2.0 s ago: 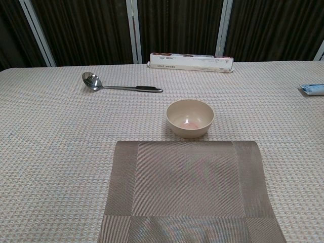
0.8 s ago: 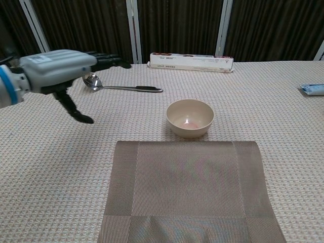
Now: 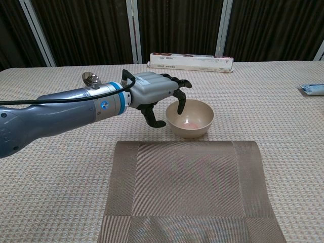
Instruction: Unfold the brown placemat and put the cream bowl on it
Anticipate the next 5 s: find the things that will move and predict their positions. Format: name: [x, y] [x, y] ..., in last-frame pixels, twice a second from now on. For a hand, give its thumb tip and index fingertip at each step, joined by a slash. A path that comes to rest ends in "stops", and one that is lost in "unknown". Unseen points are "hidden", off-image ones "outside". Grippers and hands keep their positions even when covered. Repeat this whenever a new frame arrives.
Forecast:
cream bowl: [190, 118] [190, 118] [167, 97] [77, 89] [22, 98] [31, 105] stops
left robot hand: [165, 124]/[179, 113] [169, 126]/[173, 122] [145, 103]/[149, 100] [59, 98]/[61, 93] [4, 108]/[5, 103] [23, 111]/[43, 58] [61, 172]/[108, 114] [76, 229]/[118, 192] [92, 240]/[126, 214] [90, 242]/[126, 219] [97, 242]/[129, 218]

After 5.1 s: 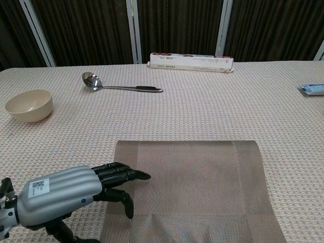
brown placemat: [190, 193] [190, 192] [190, 192] [190, 192] [190, 191] [190, 190] [189, 190] [187, 184] [183, 170] [179, 153] [165, 158]
left robot hand: [99, 242]/[130, 218] [104, 239]/[133, 216] [107, 233]/[131, 219] [105, 231]/[127, 221] [106, 224]/[117, 220] [109, 215]/[113, 216] [121, 188]/[125, 189] [142, 129]/[146, 128] [136, 87]/[140, 85] [102, 82]/[105, 78] [82, 77]/[88, 64]

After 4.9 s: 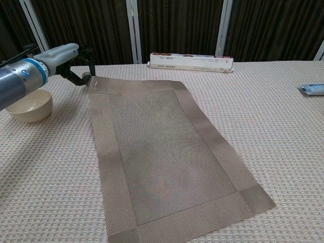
brown placemat: [165, 157] [167, 162] [167, 162] [167, 162] [167, 162] [166, 162] [163, 160] [162, 160] [171, 163] [215, 177] [238, 156]
left robot hand: [89, 78]/[94, 75] [58, 73]/[67, 16] outside outside outside outside outside outside outside outside outside
right robot hand: outside outside [311, 182]/[249, 123] [283, 217]/[220, 175] [277, 215]/[221, 174] [268, 208]/[216, 168] [258, 194]/[215, 162] [248, 182]/[225, 173] [264, 184]/[260, 185] [323, 186]/[323, 185] [323, 96]/[320, 94]

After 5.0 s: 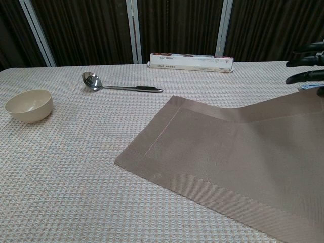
brown placemat: [238, 156] [236, 140] [227, 144] [226, 145] [226, 145] [228, 145] [230, 144] [231, 144] [230, 144] [228, 146] [214, 156]
left robot hand: outside outside [13, 127]/[48, 63] [68, 142]/[103, 98] [109, 162]/[142, 130] [124, 165]/[157, 134] [134, 166]/[166, 135] [139, 168]/[169, 143] [140, 170]/[162, 154] [143, 161]/[152, 158] [124, 169]/[128, 170]
right robot hand: [323, 96]/[320, 94] [283, 69]/[278, 67] outside outside outside outside outside outside outside outside outside

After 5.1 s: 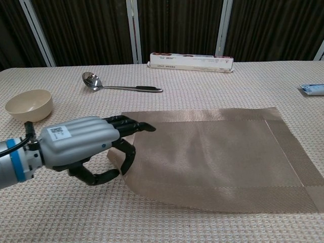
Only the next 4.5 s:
cream bowl: [29, 106] [29, 106] [29, 106] [29, 106] [29, 106] [31, 106] [35, 106] [68, 97] [132, 119] [167, 151]
brown placemat: [210, 159] [175, 180] [166, 184] [163, 186] stops
left robot hand: [118, 172]/[123, 174] [59, 206]/[65, 208] [45, 212]/[53, 211] [13, 195]/[70, 125] [5, 133]/[37, 82] [15, 124]/[28, 100] [22, 119]/[24, 110] [51, 110]/[54, 102] [107, 133]/[111, 126] [138, 162]/[142, 158]

